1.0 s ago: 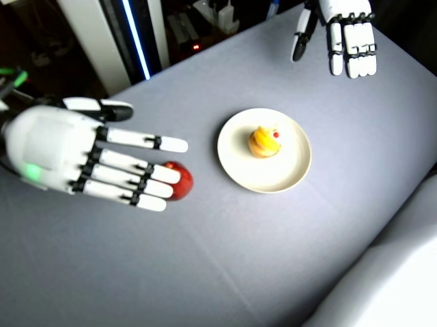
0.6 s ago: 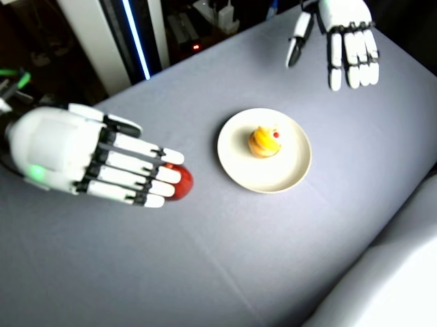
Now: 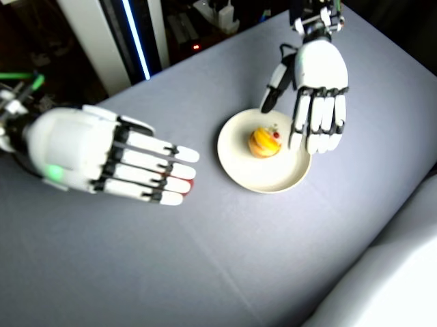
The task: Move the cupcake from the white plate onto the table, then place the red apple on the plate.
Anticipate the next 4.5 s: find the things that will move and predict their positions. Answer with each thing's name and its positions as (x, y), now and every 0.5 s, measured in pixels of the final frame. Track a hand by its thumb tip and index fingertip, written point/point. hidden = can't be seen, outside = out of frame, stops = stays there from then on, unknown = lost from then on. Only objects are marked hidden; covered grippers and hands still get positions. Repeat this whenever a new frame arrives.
yellow frosted cupcake: (264, 142) (264, 141) (296, 114) (310, 101) (310, 97) (311, 95) stops
left robot hand: (154, 134)/(198, 157) (158, 131)/(203, 155) (157, 131)/(202, 155) (156, 130)/(200, 156) (155, 131)/(197, 158) (154, 131)/(196, 159) (151, 142)/(200, 165) (156, 158)/(210, 177) (186, 158)/(229, 167) (239, 138)/(269, 134)
right robot hand: (264, 112)/(294, 149) (261, 126)/(279, 156) (295, 96)/(311, 124) (307, 85)/(325, 110) (303, 85)/(326, 110) (302, 84)/(330, 108) (295, 70)/(337, 85) (290, 54)/(345, 51) (290, 50)/(350, 43) (284, 47)/(350, 40)

